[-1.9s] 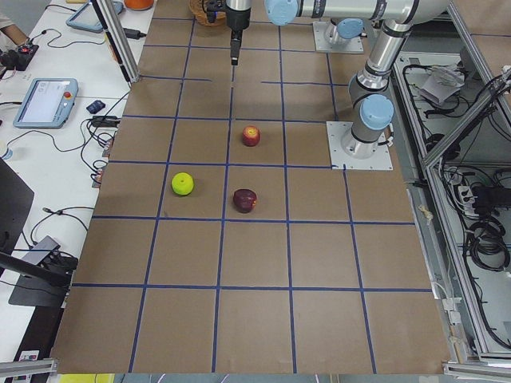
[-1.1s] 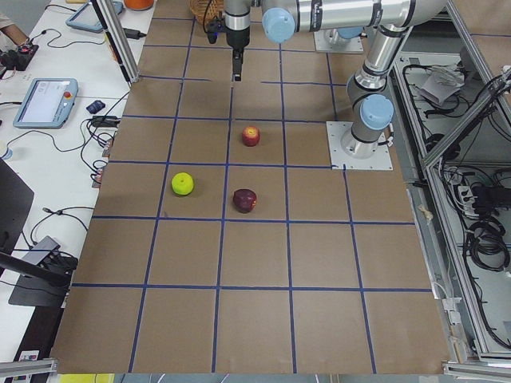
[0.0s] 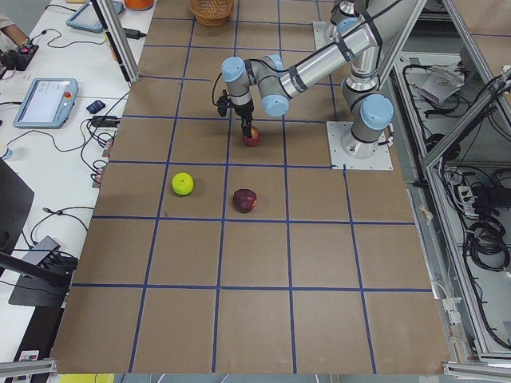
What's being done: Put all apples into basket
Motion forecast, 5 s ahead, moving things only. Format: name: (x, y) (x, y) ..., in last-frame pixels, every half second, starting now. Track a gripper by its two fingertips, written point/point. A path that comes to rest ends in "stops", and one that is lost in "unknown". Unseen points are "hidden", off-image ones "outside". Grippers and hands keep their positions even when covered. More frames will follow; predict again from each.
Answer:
red-yellow apple: (251, 136) (250, 135) (248, 133) (236, 104) (226, 80) (229, 80) (231, 80) hidden hidden hidden hidden
robot's left gripper: (250, 138)/(251, 122) (251, 143)/(252, 127) (247, 141)/(246, 128) (233, 115)/(230, 103) (227, 85)/(222, 75) (232, 83)/(226, 73) (230, 79)/(224, 66) (220, 102)/(219, 86) (227, 146)/(233, 129) (238, 183)/(249, 165) (231, 199)/(247, 185)
robot's right gripper: outside outside outside outside outside outside outside (232, 6)/outside (224, 39)/(231, 27) (226, 66)/(233, 55) (226, 77)/(233, 66)

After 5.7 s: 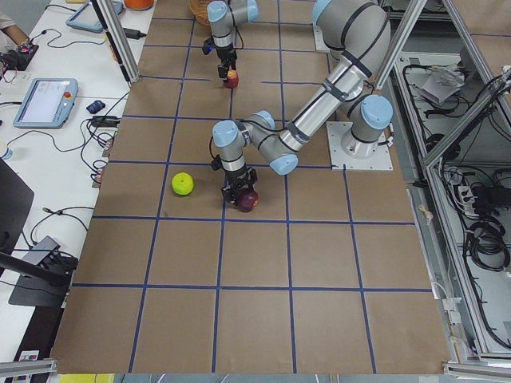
red-yellow apple: (231, 79) (230, 56) (228, 33) (228, 15) hidden hidden hidden hidden hidden hidden hidden
dark red apple: (246, 199) (243, 180) (240, 160) (237, 134) (232, 92) (232, 78) (233, 77) (232, 77) (231, 77) (231, 77) hidden
robot's left gripper: (236, 205)/(252, 192) (238, 206)/(250, 194) (231, 183)/(242, 171) (230, 140)/(236, 127) (226, 98)/(230, 86) (227, 86)/(230, 74) (231, 83)/(233, 72) (231, 82)/(234, 68) (223, 79)/(225, 64) (211, 93)/(214, 77) (187, 133)/(194, 116)
robot's right gripper: (228, 83)/(235, 72) (229, 82)/(234, 73) (227, 53)/(233, 44) (227, 9)/(232, 0) outside outside outside outside outside outside (219, 18)/(223, 7)

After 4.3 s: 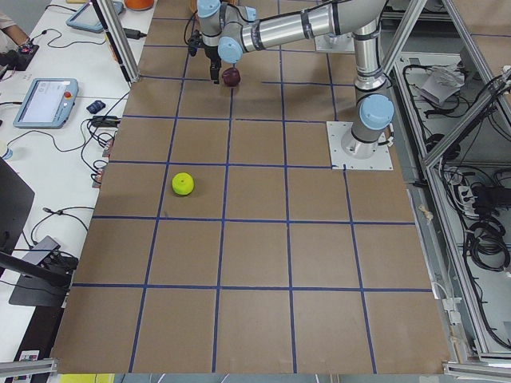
dark red apple: (231, 77) hidden (231, 77) (231, 77) (231, 77) (231, 77) (229, 66) (225, 43) hidden hidden hidden
robot's left gripper: (217, 83)/(219, 68) (199, 115)/(203, 98) (176, 158)/(185, 141) (178, 182)/(186, 164) (178, 192)/(185, 173) (178, 195)/(186, 177) (178, 201)/(186, 182) (177, 200)/(185, 182) (178, 197)/(185, 181) (173, 200)/(181, 183) (175, 206)/(182, 187)
robot's right gripper: outside (218, 8)/outside (221, 32)/(224, 20) (225, 58)/(227, 46) (229, 73)/(231, 61) (231, 80)/(233, 67) (231, 84)/(232, 73) (226, 59)/(229, 49) (221, 11)/(227, 2) outside outside

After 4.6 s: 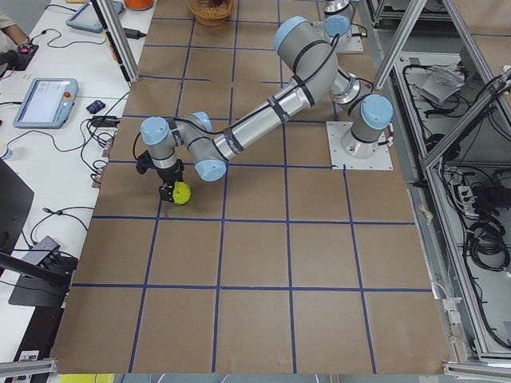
green apple: (180, 192) (179, 185) (179, 177) (182, 163) (193, 126) (204, 89) (214, 79) (224, 77) (231, 76) stops
robot's left gripper: (173, 201)/(181, 182) (175, 206)/(183, 187) (176, 204)/(182, 186) (177, 169)/(182, 152) (189, 129)/(190, 114) (203, 95)/(200, 82) (222, 78)/(218, 68) (232, 80)/(228, 69) (230, 68)/(228, 55) (231, 63)/(231, 48) (238, 70)/(240, 54)
robot's right gripper: outside outside (216, 2)/outside (214, 3)/outside (212, 1)/outside outside outside outside outside (219, 18)/(225, 8) (221, 48)/(228, 37)

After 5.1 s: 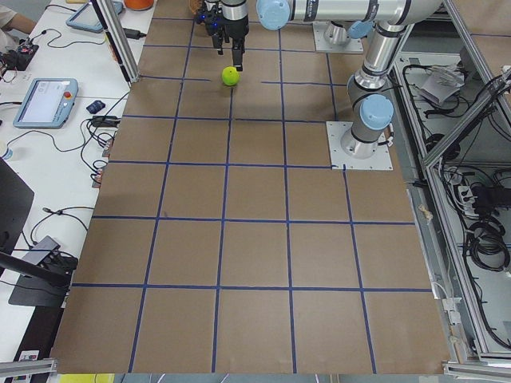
green apple: (231, 76) (231, 76) (231, 75) (227, 70) (223, 65) hidden hidden hidden hidden hidden hidden
robot's right gripper: (222, 54)/(228, 43) (224, 72)/(230, 61) (227, 78)/(232, 66) (228, 85)/(233, 73) (222, 77)/(227, 66) (213, 33)/(218, 22) outside (214, 1)/outside (213, 5)/outside (215, 6)/outside (215, 3)/outside

